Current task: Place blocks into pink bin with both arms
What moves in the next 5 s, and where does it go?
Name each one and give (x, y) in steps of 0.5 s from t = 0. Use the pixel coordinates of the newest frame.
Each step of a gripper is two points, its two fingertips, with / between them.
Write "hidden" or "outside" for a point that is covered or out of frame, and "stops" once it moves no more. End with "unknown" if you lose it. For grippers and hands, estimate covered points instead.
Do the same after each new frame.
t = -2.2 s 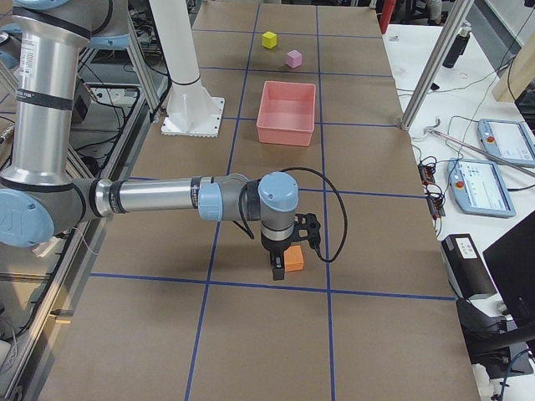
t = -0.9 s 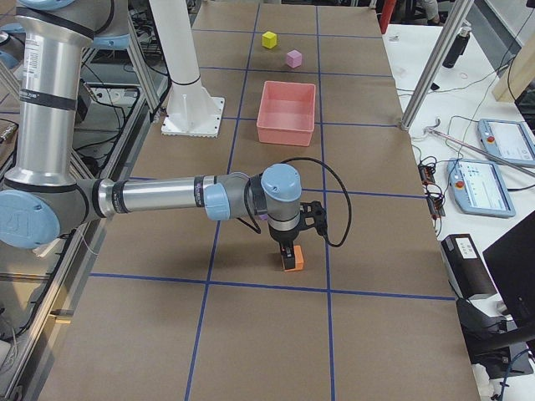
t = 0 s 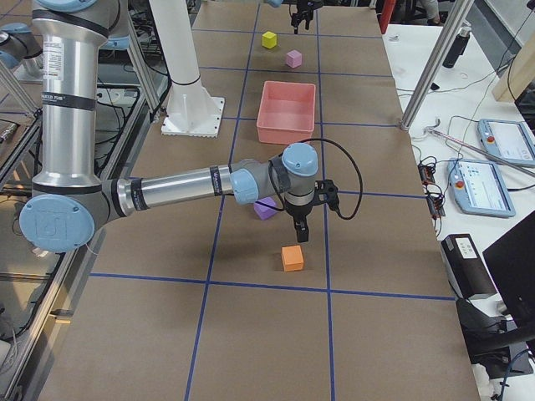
pink block: (293, 58) (293, 58) (293, 58) (295, 59) (297, 59) (297, 68) (296, 81) (294, 94) (292, 107) (291, 111) (291, 111)
robot's left gripper: (305, 30)/(295, 35) (301, 46)/(291, 51) (299, 52)/(288, 58) (296, 58)/(288, 62) (298, 58)/(291, 61) (302, 65)/(298, 68) (294, 80)/(292, 85) (290, 85)/(288, 93) (297, 70)/(291, 77) (308, 45)/(299, 52) (309, 39)/(299, 45)
robot's right gripper: (295, 215)/(301, 239) (295, 215)/(301, 239) (295, 215)/(301, 239) (295, 215)/(301, 239) (295, 215)/(301, 239) (294, 216)/(300, 240) (294, 216)/(300, 241) (292, 215)/(298, 239) (289, 197)/(293, 219) (276, 190)/(284, 209) (266, 193)/(276, 210)

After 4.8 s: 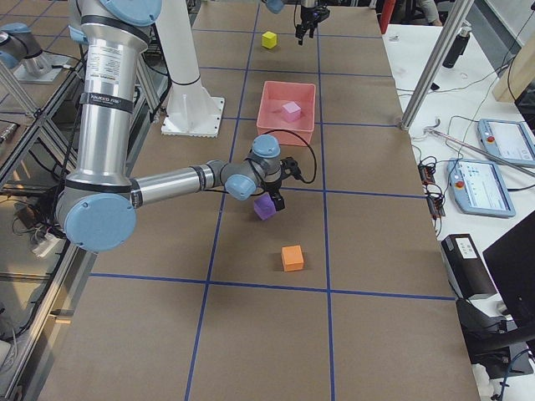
purple block: (265, 208) (265, 204) (271, 186) (286, 143) (292, 122) stops
robot's left gripper: (309, 39)/(299, 45) (309, 38)/(299, 45) (309, 38)/(299, 45) (309, 38)/(299, 45) (308, 39)/(298, 45) (304, 37)/(294, 44) (298, 28)/(287, 34) (286, 22)/(276, 28) (280, 22)/(272, 28) (276, 26)/(270, 32) (273, 33)/(265, 39)
robot's right gripper: (269, 192)/(278, 209) (262, 197)/(272, 213) (267, 189)/(273, 200) (290, 142)/(290, 154) (298, 102)/(295, 112) (295, 92)/(292, 105) (297, 94)/(294, 108) (308, 105)/(308, 121) (313, 120)/(316, 137) (311, 130)/(316, 148) (311, 132)/(316, 150)

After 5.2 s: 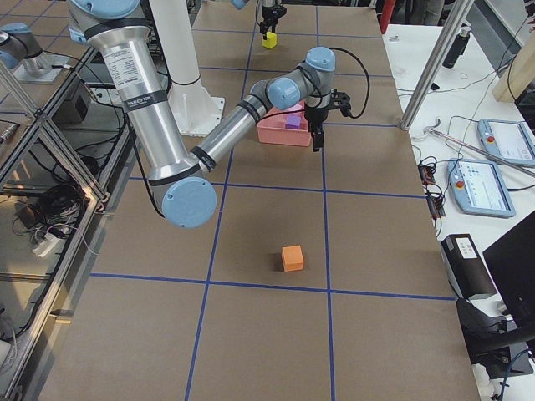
yellow block: (269, 39) (269, 40) (275, 45) (285, 53) (290, 62) (282, 79) (274, 96) stops
robot's left gripper: (272, 34)/(264, 40) (271, 38)/(266, 42) (278, 38)/(274, 42) (294, 42)/(290, 46) (291, 60)/(288, 65) (285, 68)/(279, 75) stops
robot's right gripper: (311, 133)/(316, 151) (309, 138)/(314, 156) (306, 156)/(313, 174) (301, 185)/(310, 205) (294, 223)/(305, 245) (285, 238)/(296, 261) (281, 247)/(292, 270) (291, 242)/(298, 266) (300, 246)/(306, 270) (301, 236)/(307, 260) (298, 244)/(303, 268)

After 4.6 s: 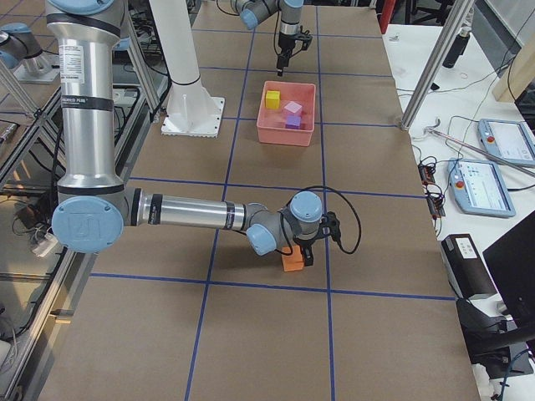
orange block: (293, 258) (293, 259) (293, 256) (299, 228) (304, 200) (304, 165) (296, 124) (281, 112) (277, 122) (277, 128) (277, 128)
robot's left gripper: (285, 68)/(279, 77) (286, 70)/(281, 79) (287, 71)/(281, 79) (287, 71)/(281, 80) (288, 67)/(282, 75) (299, 42)/(292, 51) (310, 23)/(302, 30) (316, 15)/(308, 22) (315, 14)/(307, 20) (311, 6)/(305, 13) outside
robot's right gripper: (301, 236)/(306, 260) (297, 244)/(303, 268) (296, 245)/(301, 268) (296, 246)/(300, 264) (306, 211)/(309, 226) (311, 155)/(312, 168) (302, 118)/(300, 130) (287, 104)/(284, 114) (284, 99)/(280, 113) (295, 105)/(293, 119) (308, 133)/(312, 150)

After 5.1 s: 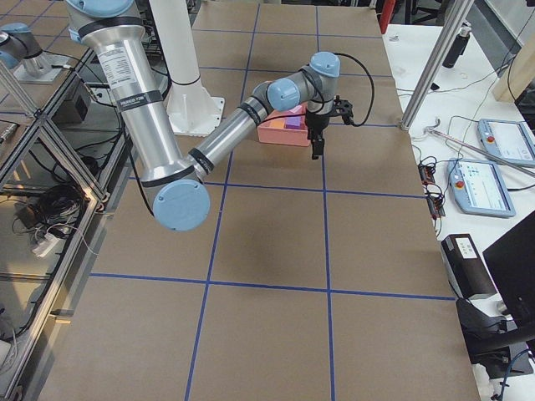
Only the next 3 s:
robot's right gripper: (310, 141)/(315, 159) (311, 186)/(320, 209) (293, 229)/(297, 256) (273, 250)/(276, 279) stops

